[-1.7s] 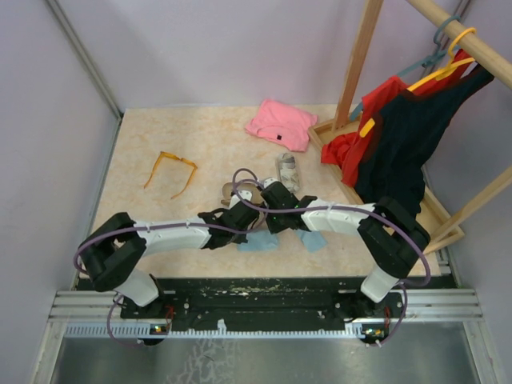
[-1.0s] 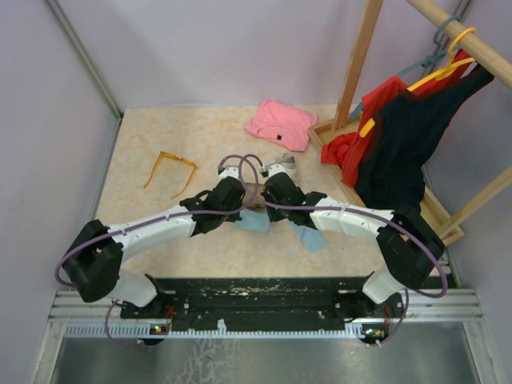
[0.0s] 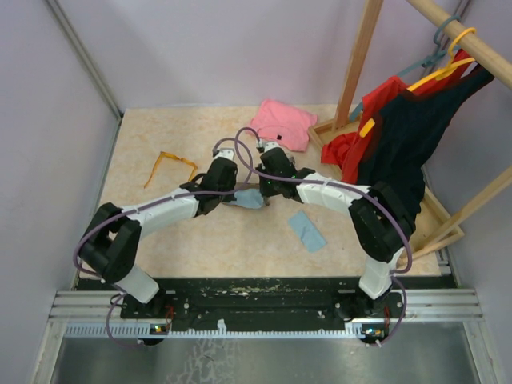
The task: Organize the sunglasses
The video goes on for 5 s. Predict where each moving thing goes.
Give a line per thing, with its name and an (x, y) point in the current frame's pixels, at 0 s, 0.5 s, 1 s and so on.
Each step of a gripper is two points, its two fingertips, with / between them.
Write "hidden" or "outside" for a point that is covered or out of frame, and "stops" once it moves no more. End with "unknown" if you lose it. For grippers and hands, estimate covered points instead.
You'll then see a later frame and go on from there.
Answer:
robot's left gripper: (229, 191)/(229, 191) (229, 186)/(229, 186) (230, 186)/(230, 186) (229, 188)/(229, 188) (227, 191)/(227, 191) (227, 190)/(227, 190) (227, 189)/(227, 189) (226, 188)/(226, 188) (225, 188)/(225, 188) (220, 188)/(229, 188) (218, 181)/(231, 181)
robot's right gripper: (261, 190)/(262, 189) (263, 189)/(263, 189) (263, 186)/(263, 186) (263, 188)/(264, 187) (265, 187)/(265, 187) (265, 185)/(266, 185) (265, 183)/(265, 183) (265, 182)/(266, 182) (264, 182)/(267, 181) (263, 182)/(269, 181) (265, 177)/(273, 175)

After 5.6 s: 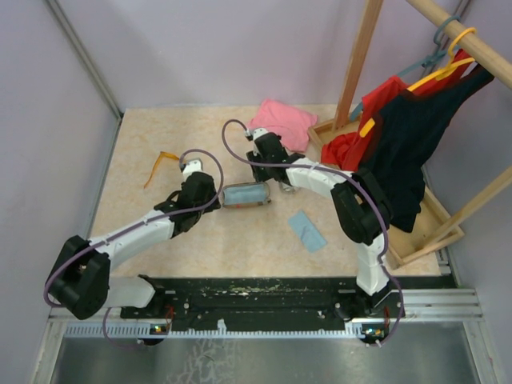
orange sunglasses: (171, 170) (171, 170) (171, 170) (171, 170) (171, 170) (171, 170) (171, 170) (173, 172) (174, 172) (173, 170) (181, 139)
robot's left gripper: (204, 200)/(216, 197) (194, 200)/(207, 196) (190, 200)/(203, 196) (182, 191)/(197, 186) (183, 182)/(198, 180) (183, 175)/(195, 174) (192, 172)/(193, 172) (193, 173)/(194, 173) (191, 174)/(195, 174) (188, 171)/(188, 171) (197, 127)/(197, 127)
robot's right gripper: (254, 176)/(261, 173) (261, 184)/(267, 181) (268, 197)/(273, 195) (270, 197)/(275, 195) (278, 200)/(285, 197) (280, 202)/(287, 199) (281, 203)/(287, 200) (281, 201)/(288, 199) (282, 201)/(288, 198) (285, 195)/(293, 192) (295, 175)/(305, 168)

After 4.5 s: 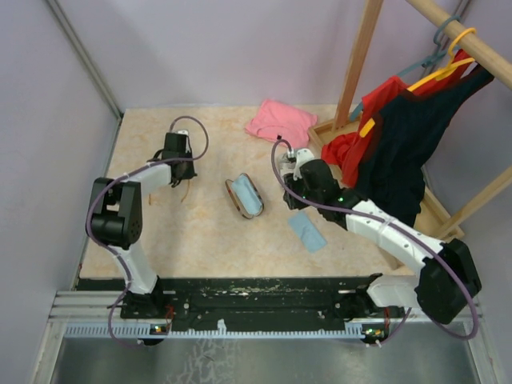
orange sunglasses: (172, 173) (179, 140) (208, 132) (230, 128) (237, 124) (236, 121) (237, 122) (236, 122) (237, 123) (238, 124) (244, 131)
robot's left gripper: (189, 174)/(189, 174) (194, 130)/(194, 130) (222, 115)/(222, 115) (244, 120)/(244, 120) (242, 109)/(242, 109) (240, 108)/(240, 108) (240, 108)/(240, 108) (238, 108)/(238, 108) (240, 110)/(240, 110) (241, 111)/(241, 111) (235, 110)/(234, 112)
robot's right gripper: (285, 197)/(292, 194) (295, 177)/(304, 171) (291, 173)/(301, 162) (273, 143)/(285, 130) (256, 115)/(266, 101) (253, 102)/(261, 87) (244, 97)/(249, 82) (240, 98)/(243, 87) (240, 97)/(242, 88) (240, 95)/(240, 92) (247, 102)/(247, 101)

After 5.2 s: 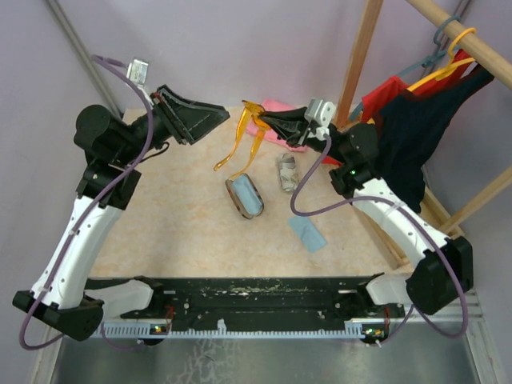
orange sunglasses: (247, 134) (264, 155) (279, 178) (280, 181) (279, 178) (274, 176) (273, 178) (299, 167) (297, 160) (294, 168) (288, 175)
robot's left gripper: (223, 108)/(227, 112) (215, 123)/(218, 125) (238, 141)/(241, 142) (248, 158)/(251, 159) (260, 169)/(262, 170) (269, 172)/(270, 173) (265, 172)/(268, 173) (247, 176)/(247, 176) (253, 192)/(253, 192) (262, 178)/(262, 178) (273, 170)/(273, 170)
robot's right gripper: (259, 113)/(259, 112) (277, 147)/(278, 146) (292, 174)/(292, 174) (292, 175)/(293, 175) (289, 175)/(290, 175) (279, 172)/(280, 172) (280, 173)/(281, 172) (310, 163)/(311, 163) (307, 154)/(308, 154) (301, 163)/(302, 163) (292, 175)/(293, 175)

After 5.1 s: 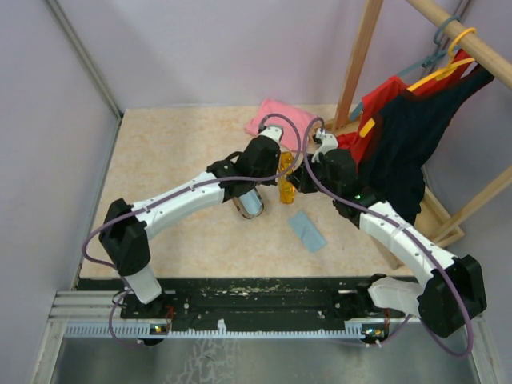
orange sunglasses: (286, 178) (285, 180) (289, 182) (281, 181) (279, 180) (282, 183) (284, 188) (284, 189) (284, 189) (283, 190) (281, 195)
light blue cleaning cloth: (246, 194) (246, 194) (246, 194) (246, 194) (246, 194) (246, 194) (246, 194) (247, 194) (248, 197) (248, 200) (247, 207)
brown glasses case: (244, 196) (244, 196) (244, 196) (244, 196) (244, 196) (244, 196) (244, 196) (245, 196) (246, 198) (245, 201) (243, 208)
robot's left gripper: (274, 172)/(274, 172) (272, 174)/(273, 175) (252, 166)/(253, 166) (269, 177)/(269, 177) (271, 181)/(271, 181) (224, 180)/(234, 179) (224, 195)/(236, 192) (231, 199)/(241, 196) (235, 198)/(240, 197) (233, 200)/(236, 199) (232, 207)/(235, 207)
robot's right gripper: (288, 177)/(289, 177) (285, 179)/(286, 179) (292, 180)/(293, 180) (283, 180)/(284, 180) (278, 180)/(279, 180) (288, 182)/(289, 182) (287, 187)/(287, 187) (287, 187)/(288, 187) (287, 188)/(288, 188) (287, 187)/(288, 187) (282, 194)/(283, 194)

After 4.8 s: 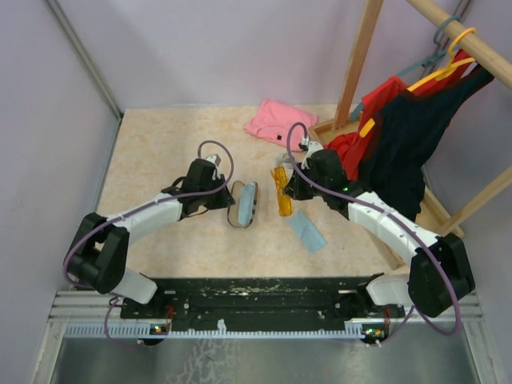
orange sunglasses: (282, 191) (278, 202) (276, 203) (273, 204) (268, 206) (261, 213) (256, 214) (254, 217) stops
light blue cleaning cloth: (246, 204) (247, 214) (249, 219) (251, 219) stops
brown glasses case: (242, 205) (244, 214) (247, 219) (249, 220) stops
robot's left gripper: (232, 203)/(235, 202) (232, 211)/(235, 210) (233, 215)/(239, 214) (235, 215)/(244, 214) (238, 214)/(246, 214) stops
robot's right gripper: (285, 190)/(285, 190) (280, 201)/(281, 201) (279, 201)/(279, 201) (275, 200)/(276, 201) (270, 205)/(271, 205) (262, 211)/(263, 211) (257, 213)/(258, 214) (255, 218)/(256, 218) (255, 218)/(255, 218) (254, 217)/(257, 218) (257, 211)/(261, 212)

